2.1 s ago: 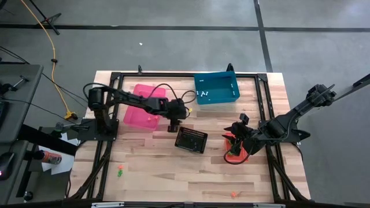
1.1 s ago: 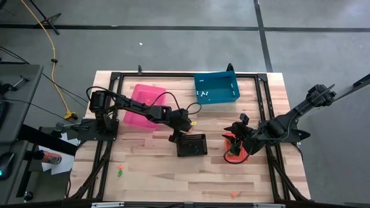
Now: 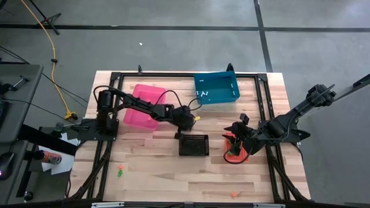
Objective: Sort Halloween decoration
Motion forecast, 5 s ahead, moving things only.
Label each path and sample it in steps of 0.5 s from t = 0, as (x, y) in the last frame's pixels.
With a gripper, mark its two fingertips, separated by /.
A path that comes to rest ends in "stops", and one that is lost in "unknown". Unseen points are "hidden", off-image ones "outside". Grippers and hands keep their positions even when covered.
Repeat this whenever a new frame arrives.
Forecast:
robot's left gripper: (189, 128)/(188, 129) (185, 118)/(185, 118) (176, 112)/(176, 112) (171, 119)/(171, 120) (178, 115)/(178, 121) (181, 113)/(182, 118) (179, 118)/(180, 123) (181, 116)/(181, 121) (183, 117)/(183, 122) (183, 120)/(183, 126) (183, 120)/(183, 124)
robot's right gripper: (222, 135)/(224, 129) (222, 135)/(224, 130) (222, 134)/(224, 129) (211, 129)/(213, 124) (211, 129)/(213, 124) (211, 129)/(213, 124) (211, 126)/(213, 122) stops

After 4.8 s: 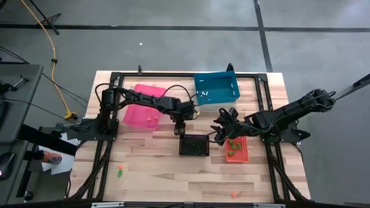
robot's left gripper: (183, 121)/(183, 126) (182, 119)/(182, 119) (181, 114)/(181, 114) (183, 115)/(183, 116) (181, 112)/(182, 117) (180, 108)/(181, 114) (179, 112)/(179, 113) (183, 108)/(183, 108) (178, 106)/(178, 106) (166, 115)/(166, 115) (164, 117)/(164, 117)
robot's right gripper: (211, 126)/(213, 122) (211, 126)/(213, 122) (211, 126)/(213, 122) (211, 126)/(213, 122) (211, 126)/(213, 122) (211, 126)/(213, 122) (211, 127)/(213, 122) (211, 127)/(214, 122) (212, 126)/(214, 122) (204, 123)/(207, 117) (187, 123)/(188, 117)

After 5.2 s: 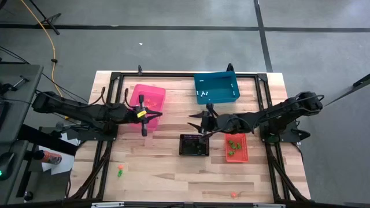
small orange decoration: (162, 114) (156, 113) (154, 117) stops
small green decoration: (120, 173) (120, 173) (120, 173) hidden hidden hidden hidden hidden hidden (149, 172) (150, 175)
robot's left gripper: (163, 114)/(163, 114) (148, 106)/(148, 106) (148, 105)/(151, 110) (144, 154)/(142, 159) (121, 177)/(122, 183) (117, 170)/(121, 175) (116, 173)/(122, 177) (118, 174)/(122, 177) (119, 175)/(121, 176) (130, 171)/(130, 171) (158, 178)/(158, 178)
robot's right gripper: (188, 122)/(189, 116) (191, 122)/(193, 116) (191, 121)/(193, 115) (192, 121)/(194, 116) (192, 120)/(193, 114) (191, 117)/(193, 112) stops

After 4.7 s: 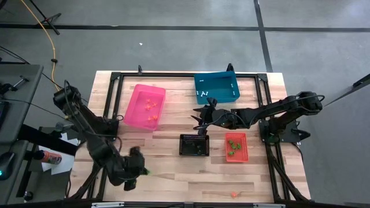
small green decoration: (149, 172) (151, 178) (160, 171) (175, 136) (176, 123) (173, 123) (182, 127) (209, 140) (226, 147) (231, 144) (236, 151)
robot's left gripper: (146, 171)/(146, 171) (157, 182)/(157, 182) (154, 183)/(154, 183) (179, 129)/(179, 129) (179, 123)/(179, 123) (173, 123)/(173, 123) (175, 123)/(175, 123) (209, 139)/(209, 139) (227, 149)/(227, 149) (232, 142)/(232, 143) (232, 140)/(231, 145)
robot's right gripper: (191, 115)/(193, 110) (192, 116)/(194, 111) (192, 116)/(194, 111) (192, 116)/(194, 111) (196, 120)/(199, 115) (206, 125)/(207, 120) (207, 120)/(208, 114) (212, 115)/(214, 109) stops

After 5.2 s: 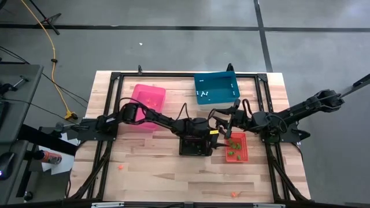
robot's left gripper: (232, 139)/(230, 146) (204, 144)/(201, 150) (179, 133)/(178, 139) (168, 125)/(167, 131) (164, 125)/(163, 131) stops
robot's right gripper: (212, 116)/(214, 110) (212, 116)/(214, 111) (212, 117)/(214, 111) (208, 121)/(209, 115) (208, 122)/(209, 116) (211, 156)/(211, 150) (225, 191)/(229, 187) (233, 199)/(238, 197) (230, 198)/(235, 196) (231, 193)/(237, 191) (235, 189)/(236, 189)

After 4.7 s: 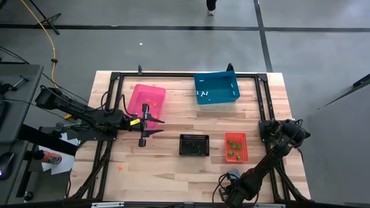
small orange decoration: hidden hidden hidden hidden (197, 117) (194, 118) (181, 116) (163, 112) (154, 112) (151, 115) (151, 115)
robot's left gripper: (165, 123)/(164, 130) (165, 123)/(164, 130) (165, 122)/(164, 129) (165, 124)/(165, 130) (168, 116)/(169, 122) (175, 117)/(176, 123) (174, 116)/(175, 122) (161, 124)/(159, 132) (160, 129)/(159, 136) stops
robot's right gripper: (232, 192)/(237, 190) (236, 189)/(237, 189) (226, 173)/(226, 173) (214, 141)/(214, 141) (203, 117)/(203, 117) (190, 120)/(190, 120) (189, 120)/(189, 120) (165, 117)/(165, 117) (152, 109)/(152, 109) (150, 113)/(152, 107) (164, 123)/(165, 115)

